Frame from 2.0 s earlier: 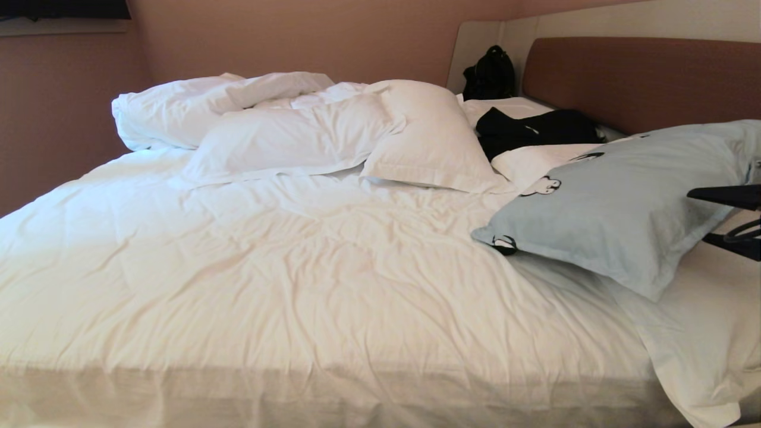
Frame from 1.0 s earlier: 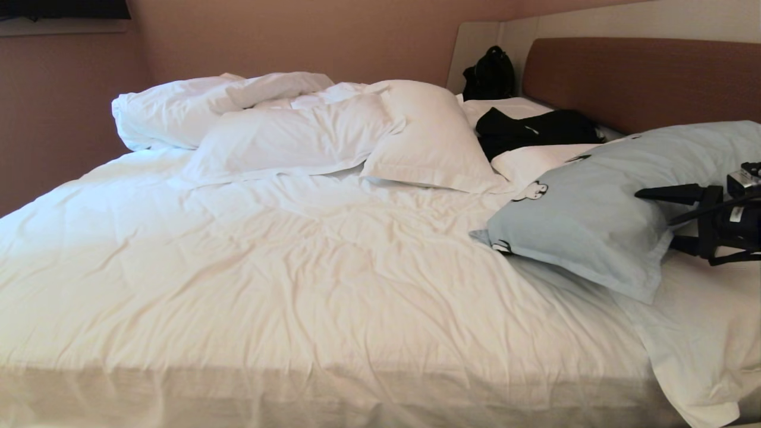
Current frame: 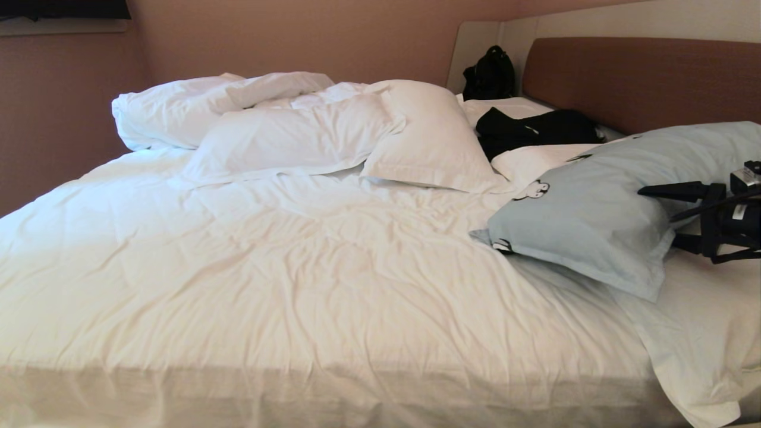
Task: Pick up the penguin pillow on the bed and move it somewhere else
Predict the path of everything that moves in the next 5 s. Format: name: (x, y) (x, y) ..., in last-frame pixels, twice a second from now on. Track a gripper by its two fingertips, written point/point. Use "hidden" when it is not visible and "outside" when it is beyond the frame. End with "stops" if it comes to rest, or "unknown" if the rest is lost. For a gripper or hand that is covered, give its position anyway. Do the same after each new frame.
blue penguin pillow: (629, 200) (633, 200) (637, 200) (642, 187) (645, 149) (652, 101) (666, 112) (660, 115) (640, 92) (630, 97) (638, 111)
robot's right gripper: (638, 170)/(646, 212) (640, 177)/(647, 207) (645, 191)/(645, 192) (663, 168)/(664, 169) (724, 88)/(724, 90) outside outside (737, 37)/(737, 38) outside (714, 19)/(714, 19) (720, 37)/(720, 38)

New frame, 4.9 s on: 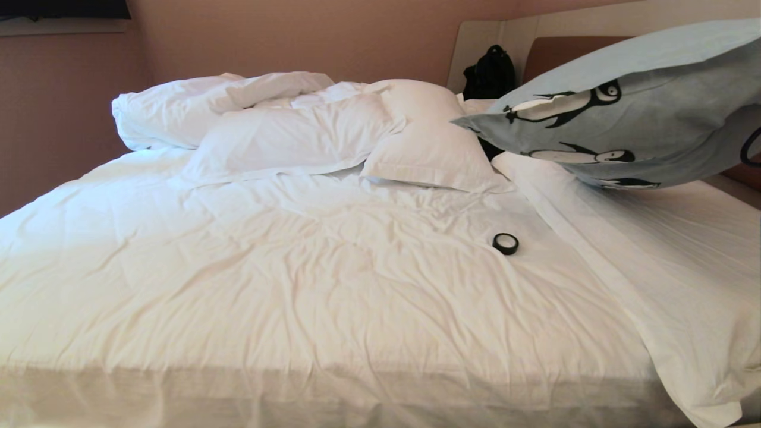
blue penguin pillow: (637, 108) (643, 127) (648, 144) (652, 159) (657, 175) (664, 187) (668, 191) stops
robot's right gripper: (719, 38)/(719, 38) (712, 48)/(712, 48) (713, 113)/(713, 113) (718, 142)/(718, 142) (735, 129)/(731, 132) outside outside outside outside stops

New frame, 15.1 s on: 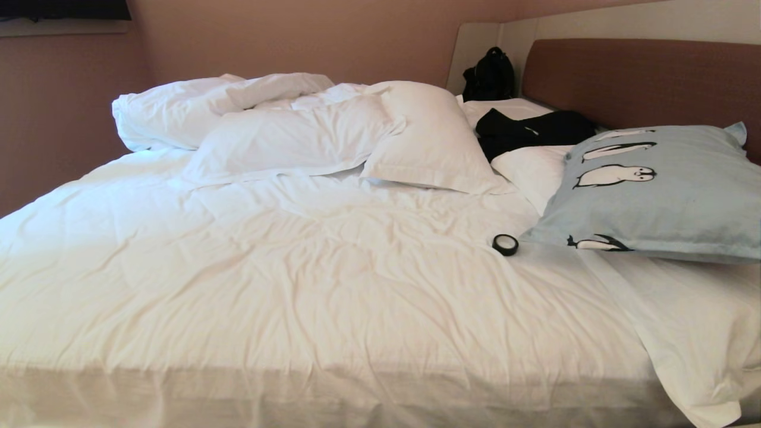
robot's right gripper: outside outside (750, 162)/(750, 162) outside outside outside outside outside outside outside outside

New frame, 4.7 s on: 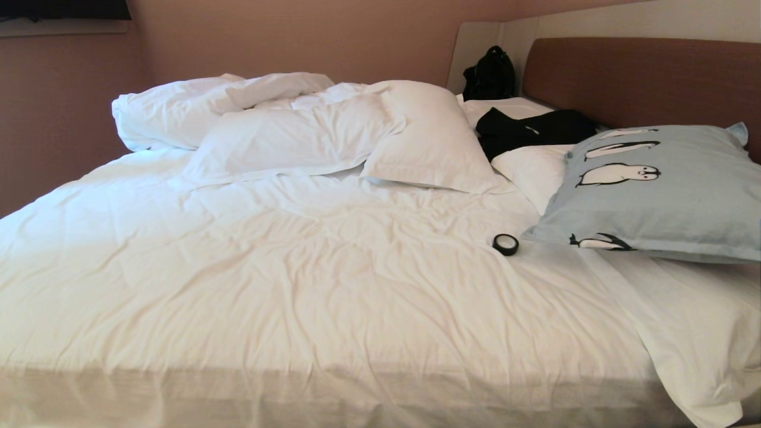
blue penguin pillow: (671, 193) (680, 192) (690, 191) (703, 192) (711, 193) stops
robot's right gripper: outside outside outside outside outside outside outside outside outside outside/(663, 5) outside

